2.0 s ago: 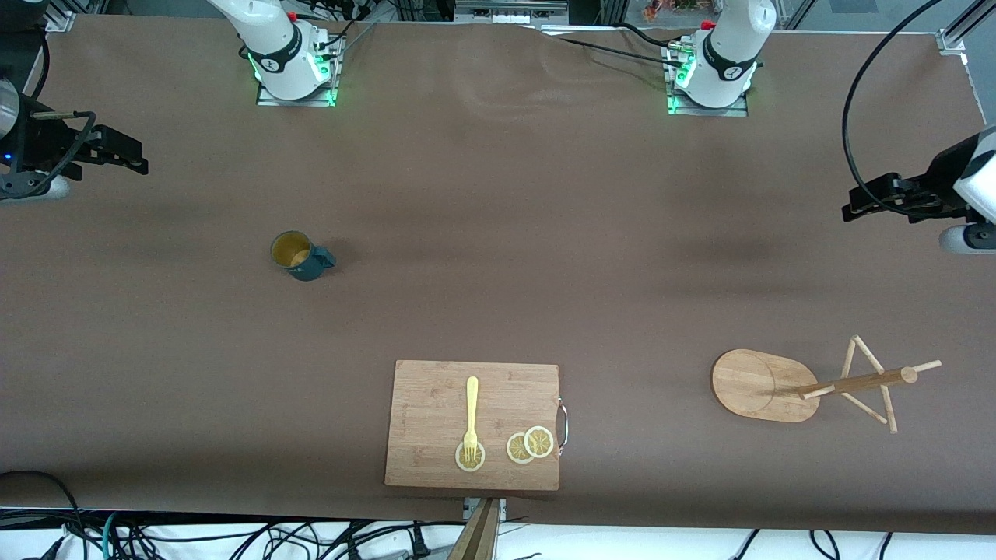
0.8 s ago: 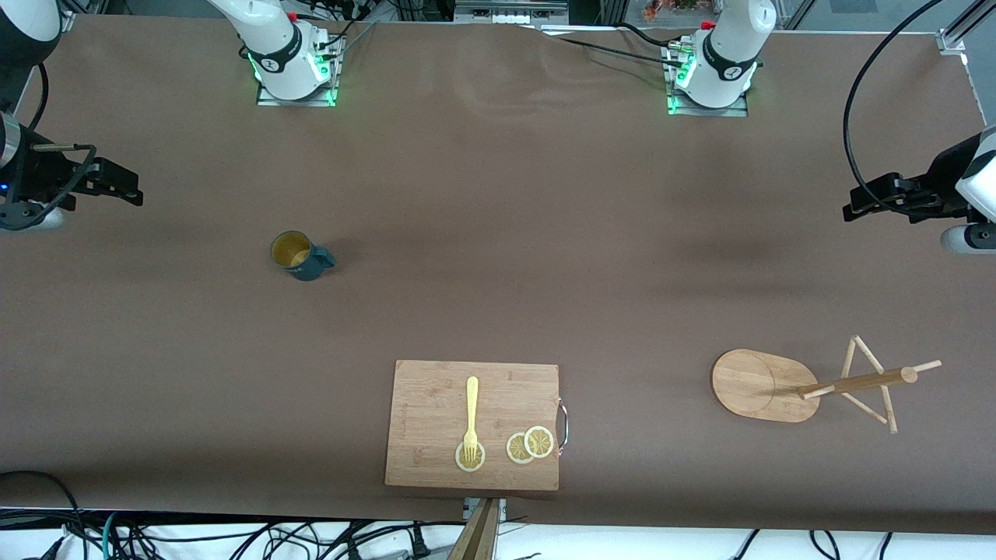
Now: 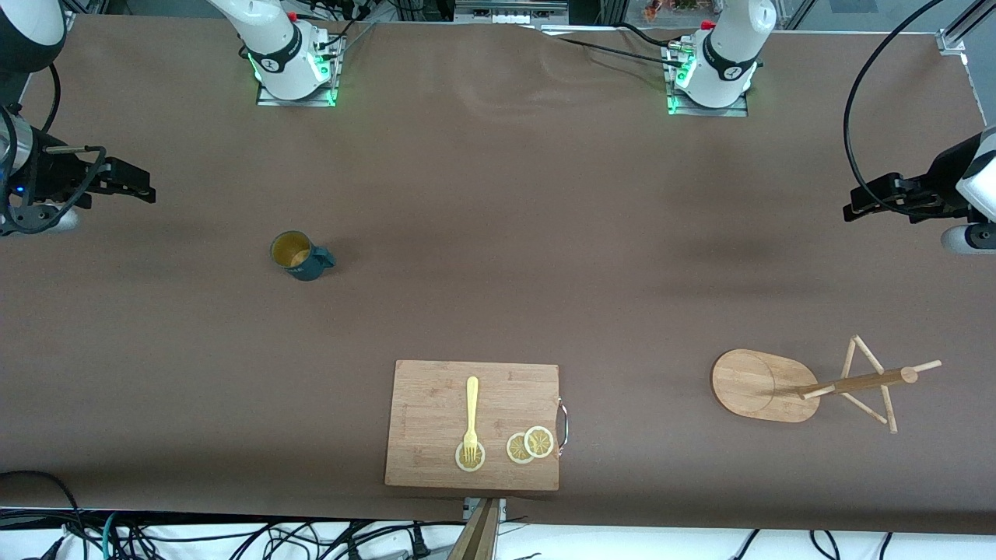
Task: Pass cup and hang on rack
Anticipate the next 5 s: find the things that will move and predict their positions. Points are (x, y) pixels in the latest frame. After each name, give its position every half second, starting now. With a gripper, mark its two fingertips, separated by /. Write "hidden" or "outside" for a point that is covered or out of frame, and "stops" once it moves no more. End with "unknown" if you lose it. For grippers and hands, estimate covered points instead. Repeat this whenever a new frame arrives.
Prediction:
teal cup with yellow interior: (300, 255) (300, 255) (300, 255) (300, 255) (300, 255) (300, 255) (299, 254) (293, 247) (325, 241) (404, 246) (484, 251)
robot's right gripper: (91, 202)/(150, 197) (103, 186)/(160, 181) (157, 186)/(208, 181) (225, 236)/(269, 229) (236, 248)/(279, 242) (261, 259)/(282, 256) (272, 258)/(274, 258) (266, 252)/(268, 251) (291, 245)/(293, 245) (381, 255)/(384, 254) (462, 270)/(465, 270)

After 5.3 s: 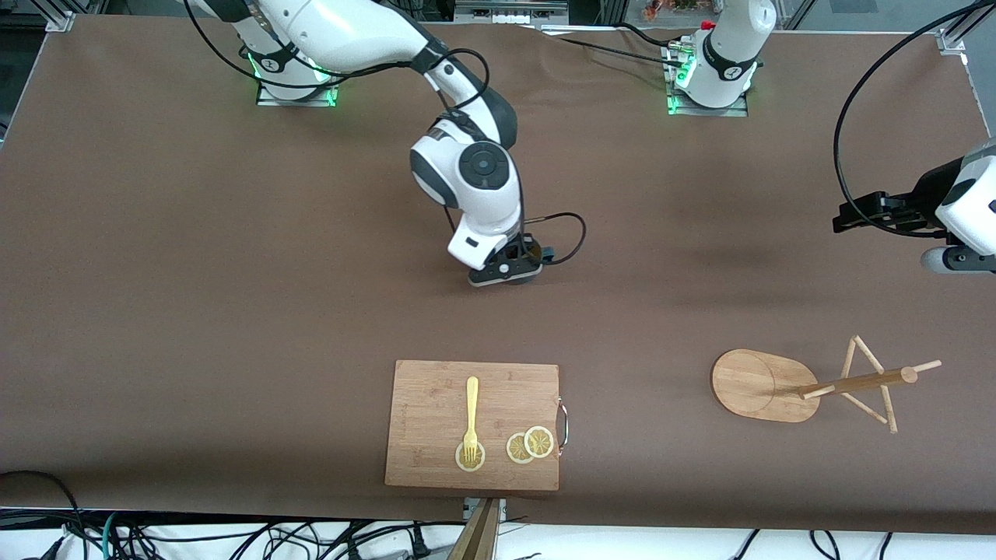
robot's left gripper: (836, 225)/(894, 226) (826, 227)/(881, 239) (810, 218)/(857, 242) (780, 203)/(813, 238) (710, 215)/(734, 257) (661, 227)/(677, 268) (627, 225)/(639, 266) (590, 228)/(601, 267) (568, 225)/(579, 262) (552, 221)/(565, 258) (546, 231)/(559, 268)
robot's right gripper: (500, 266)/(502, 266) (513, 263)/(517, 263) (503, 269)/(536, 263) (450, 251)/(498, 244) (332, 223)/(389, 216) (160, 189)/(224, 181) (62, 188)/(120, 175) (29, 165)/(84, 148) (32, 159)/(94, 150) (12, 154)/(74, 152) (10, 157)/(74, 156)

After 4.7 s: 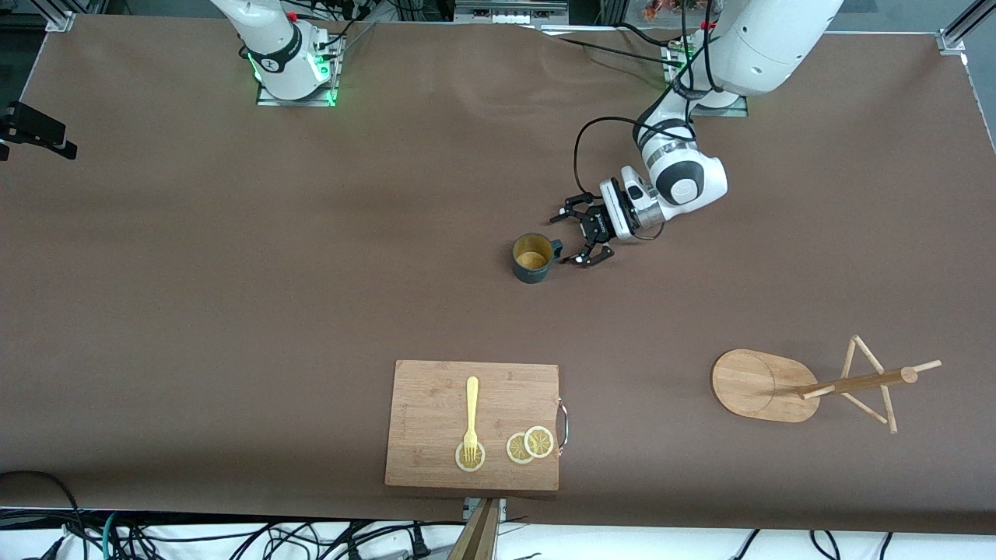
teal cup with yellow interior: (535, 257) (535, 257) (535, 259) (542, 270) (578, 280) (633, 281) (706, 271) (769, 272) (804, 290) (827, 308) (839, 323)
robot's left gripper: (551, 224)/(563, 260) (545, 233)/(558, 270) (543, 249)/(548, 265) (551, 262)/(554, 270) (575, 275)/(579, 283) (622, 266)/(625, 274) (715, 241)/(713, 249) (784, 233)/(778, 238) (825, 250)/(815, 252) (834, 276)/(822, 277) (844, 291)/(832, 292)
robot's right gripper: (9, 154)/(72, 153) (20, 159)/(84, 156) (26, 160)/(89, 157) stops

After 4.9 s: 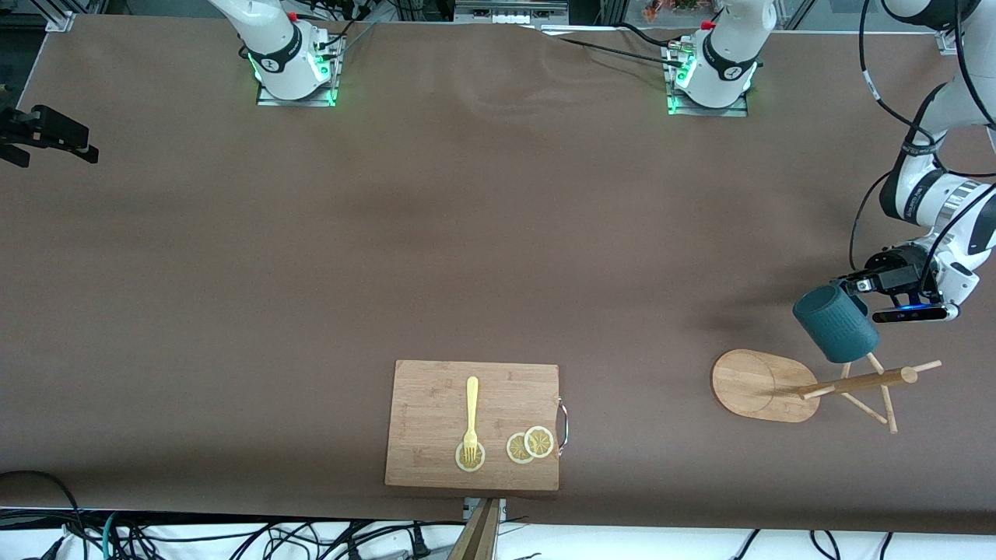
teal cup with yellow interior: (837, 322) (850, 332) (856, 339) (852, 342) (845, 351) stops
robot's left gripper: (843, 290)/(831, 292) (855, 299)/(843, 300) (861, 308)/(848, 309) (861, 308)/(841, 309) (875, 294)/(829, 302) (854, 254)/(812, 263) (868, 192)/(841, 208) (859, 172)/(866, 198) (837, 186)/(876, 208) (832, 191)/(892, 210) (845, 173)/(909, 186)

